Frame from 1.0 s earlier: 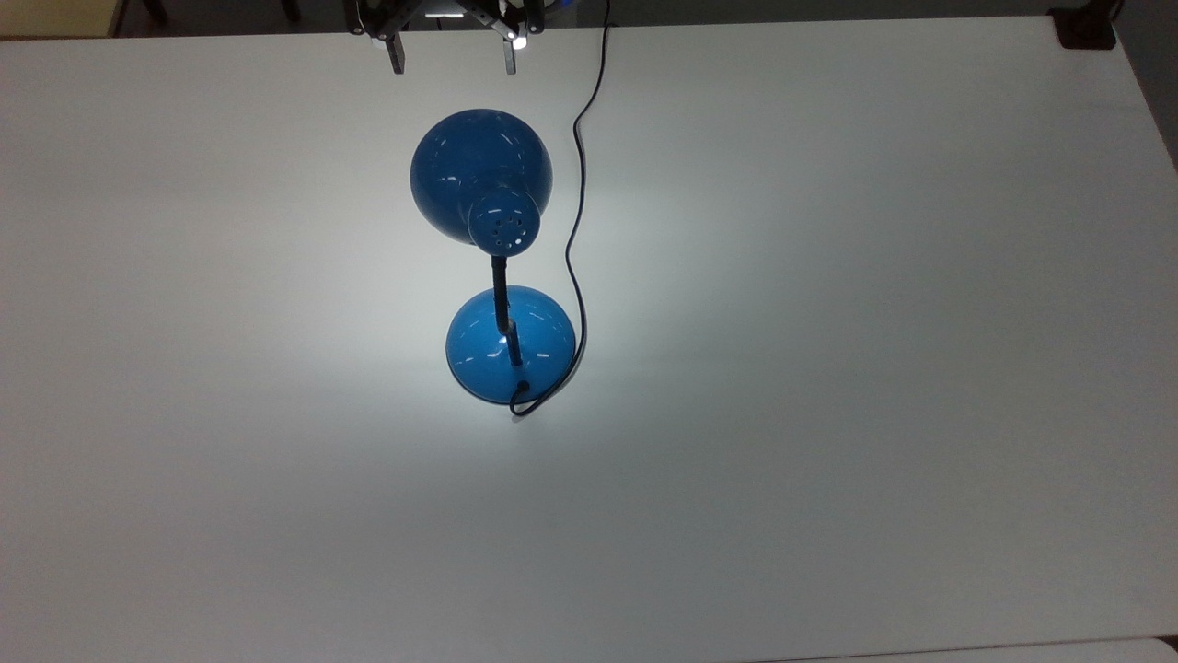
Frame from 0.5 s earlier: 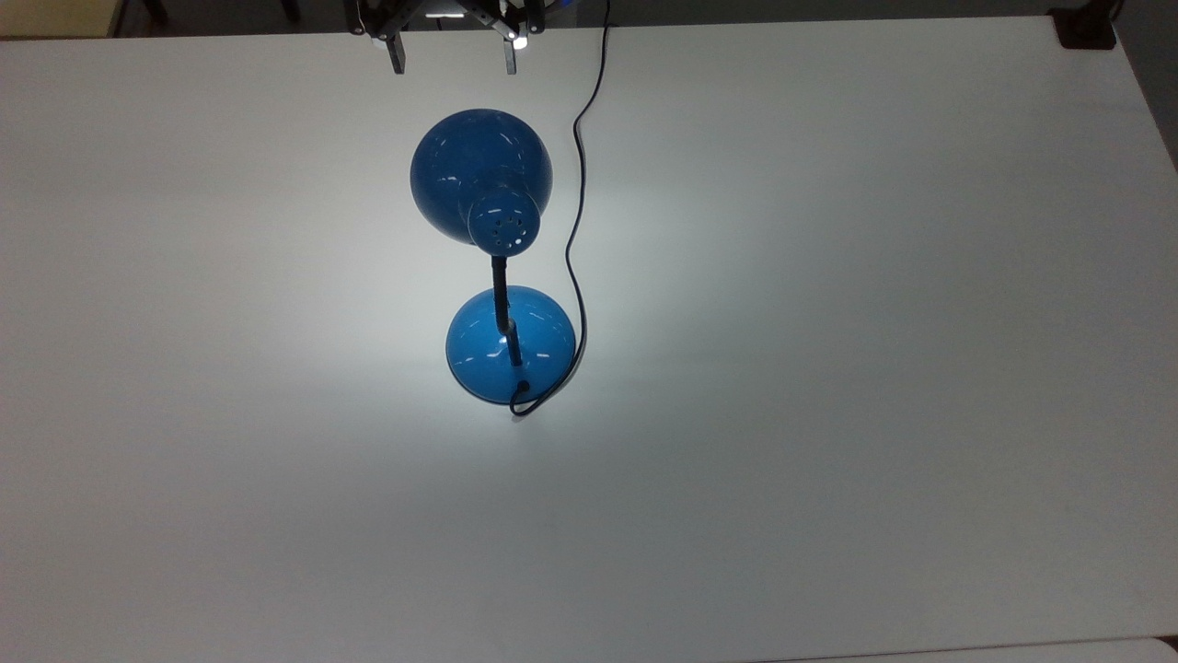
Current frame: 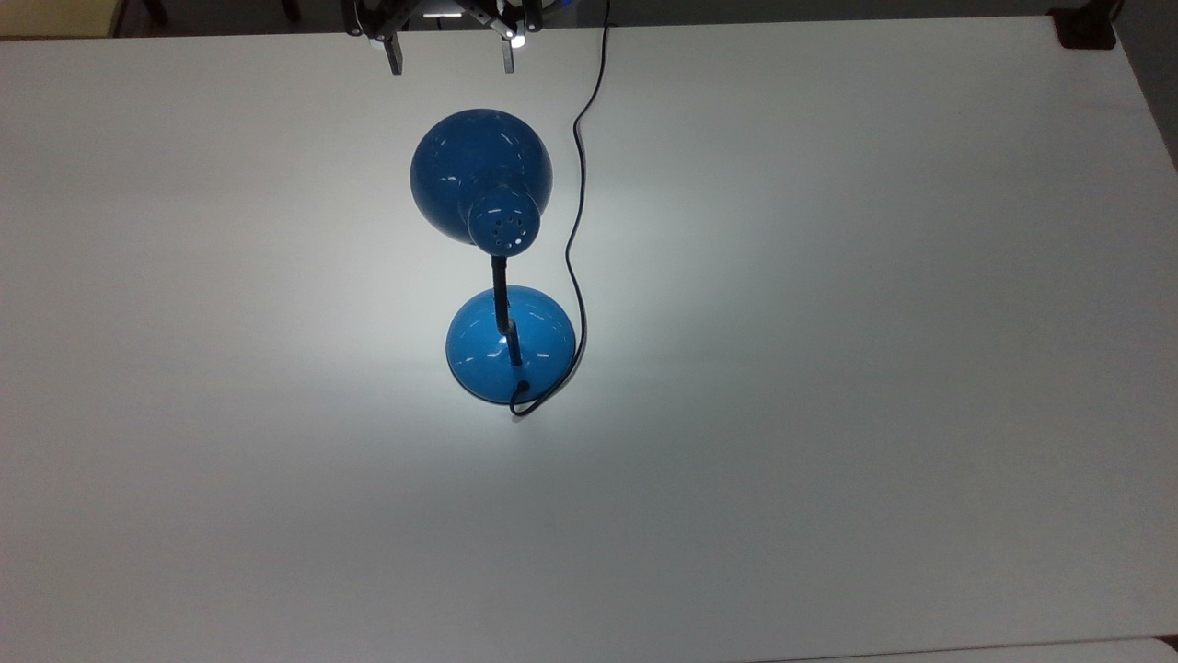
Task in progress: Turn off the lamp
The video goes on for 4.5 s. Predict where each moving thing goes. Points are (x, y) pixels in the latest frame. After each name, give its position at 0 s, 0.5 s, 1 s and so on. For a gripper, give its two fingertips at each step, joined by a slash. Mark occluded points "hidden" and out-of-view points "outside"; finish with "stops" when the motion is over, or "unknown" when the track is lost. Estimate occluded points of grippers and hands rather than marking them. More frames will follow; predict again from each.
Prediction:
gripper: (403, 65)/(503, 64) (386, 81)/(479, 64) (427, 174)/(477, 164) (466, 241)/(466, 241) (491, 283)/(492, 283) (498, 298)/(499, 298) (500, 302)/(501, 302) (505, 287)/(506, 287) (493, 203)/(499, 203) (434, 68)/(505, 58)

